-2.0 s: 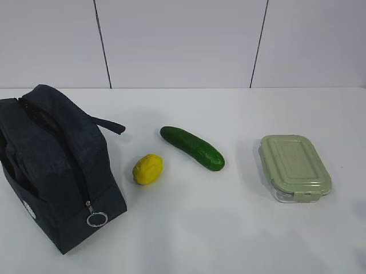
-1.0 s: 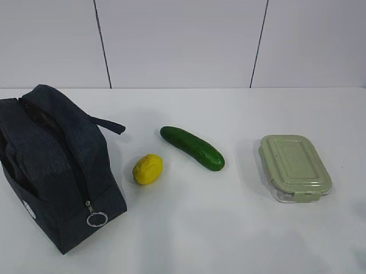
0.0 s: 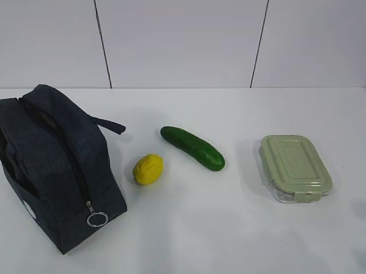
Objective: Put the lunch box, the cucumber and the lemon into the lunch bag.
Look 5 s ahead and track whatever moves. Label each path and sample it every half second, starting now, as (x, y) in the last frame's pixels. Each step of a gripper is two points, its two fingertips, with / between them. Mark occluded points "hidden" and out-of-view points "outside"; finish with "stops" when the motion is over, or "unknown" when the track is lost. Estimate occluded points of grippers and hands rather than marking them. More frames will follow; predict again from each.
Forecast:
robot's right gripper: outside outside outside outside outside outside (364, 127)/outside (349, 140)/(364, 153) (343, 134)/(356, 147) (323, 138)/(336, 151) (324, 142)/(337, 154)

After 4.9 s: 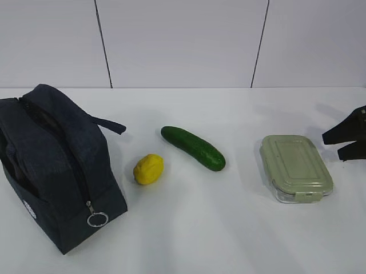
green-lidded lunch box: (295, 168) (295, 168) (295, 168) (295, 168) (295, 168) (295, 168) (295, 168) (291, 168) (288, 168) (287, 168) (283, 168)
robot's right gripper: (324, 141)/(337, 153) (320, 144)/(333, 156) (316, 146)/(328, 159) (312, 157)/(326, 169) (308, 155)/(321, 168) (307, 154)/(320, 167) (305, 156)/(317, 170) (293, 161)/(305, 174) (293, 162)/(305, 174) (293, 162)/(304, 173) (294, 161)/(303, 171)

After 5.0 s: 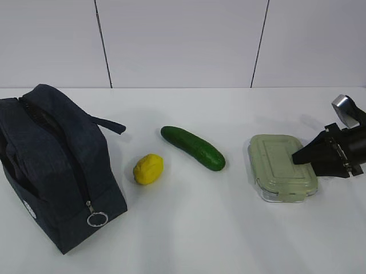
green-lidded lunch box: (283, 168) (283, 168) (283, 168) (283, 168) (283, 168) (283, 168) (282, 163) (282, 158) (281, 152) (285, 148) (287, 146)
robot's right gripper: (294, 161)/(303, 171) (294, 162)/(303, 171) (294, 162)/(302, 170) (294, 162)/(302, 171) (294, 162)/(302, 170) (294, 161)/(302, 171) (296, 159)/(305, 168) (298, 155)/(307, 164) (293, 145)/(302, 154) (297, 139)/(307, 148) (297, 137)/(307, 146)

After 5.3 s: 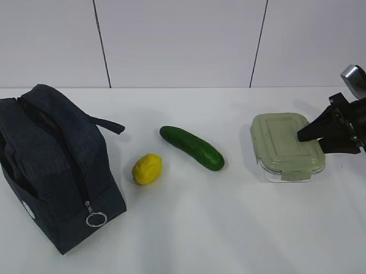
green-lidded lunch box: (288, 147) (287, 146) (286, 144) (285, 140) (283, 137) (283, 137) (284, 138) (284, 138) (284, 136) (280, 129) (256, 135)
navy lunch bag: (58, 169) (58, 169) (58, 169) (58, 169) (58, 169) (59, 169) (60, 168) (64, 166) (69, 166) (72, 172) (74, 182)
robot's left gripper: outside outside outside outside outside/(7, 112) (18, 136)/(32, 113) (35, 138)/(48, 115) (37, 132)/(44, 119) (43, 133)/(44, 133) (45, 145)/(45, 145) (43, 149)/(43, 149)
robot's right gripper: (298, 138)/(308, 148) (298, 138)/(308, 148) (301, 128)/(311, 137) (296, 127)/(306, 136) (294, 128)/(304, 137) (294, 128)/(304, 137) (294, 129)/(304, 138) (294, 129)/(304, 138) (294, 128)/(304, 138) (292, 119)/(303, 129) (265, 125)/(276, 134)

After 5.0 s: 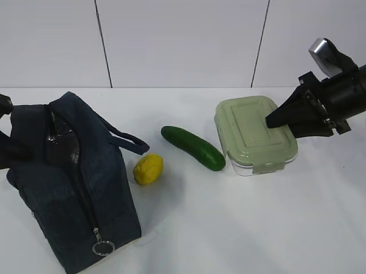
green-lidded lunch box: (256, 135) (218, 130) (184, 101) (145, 98) (117, 107) (96, 121) (82, 119) (104, 146) (109, 170) (96, 173) (79, 171)
navy lunch bag: (74, 182) (74, 182) (74, 182) (74, 182) (74, 183) (74, 185) (74, 187) (77, 187) (66, 192) (62, 193) (62, 193)
robot's left gripper: (43, 149)/(43, 149) (42, 151)/(42, 151) (41, 152)/(41, 152) (40, 152)/(40, 152) (41, 155)/(41, 155) (43, 156)/(43, 156) (43, 155)/(43, 155) (45, 147)/(45, 147) (72, 140)/(72, 140) (72, 140)/(72, 140) (73, 136)/(73, 136)
robot's right gripper: (265, 125)/(276, 134) (231, 121)/(241, 130) (196, 88)/(208, 100) (160, 82)/(174, 97) (135, 88)/(151, 103) (113, 102)/(130, 117) (97, 102)/(114, 114) (115, 130)/(132, 137) (123, 153)/(140, 157) (103, 160)/(121, 164) (85, 161)/(104, 164)

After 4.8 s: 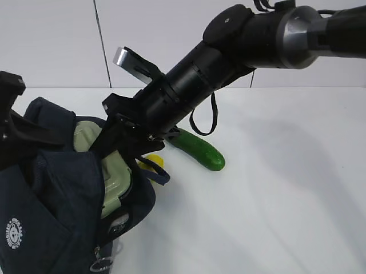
green-lidded lunch box: (83, 171) (69, 173) hidden hidden hidden hidden hidden hidden (67, 214) (60, 219) (53, 221)
navy lunch bag: (63, 193) (59, 193) (61, 192) (63, 191) (65, 190) (65, 193) (66, 196) (66, 199) (64, 202) (59, 206) (55, 207)
robot's left gripper: (73, 136)/(73, 136) (74, 136)/(74, 136) (76, 135)/(76, 135) (84, 135)/(84, 135) (85, 129)/(85, 129) (87, 133)/(87, 133) (83, 142)/(83, 142) (53, 149)/(53, 149) (32, 153)/(32, 153) (28, 156)/(28, 156) (21, 156)/(21, 156)
robot's right gripper: (90, 159)/(108, 162) (71, 165)/(91, 165) (64, 162)/(84, 163) (64, 162)/(83, 162) (66, 164)/(85, 164) (66, 171)/(88, 168) (66, 174)/(89, 171) (65, 173)/(87, 169) (94, 131)/(114, 121) (166, 109)/(182, 100) (192, 121)/(204, 107)

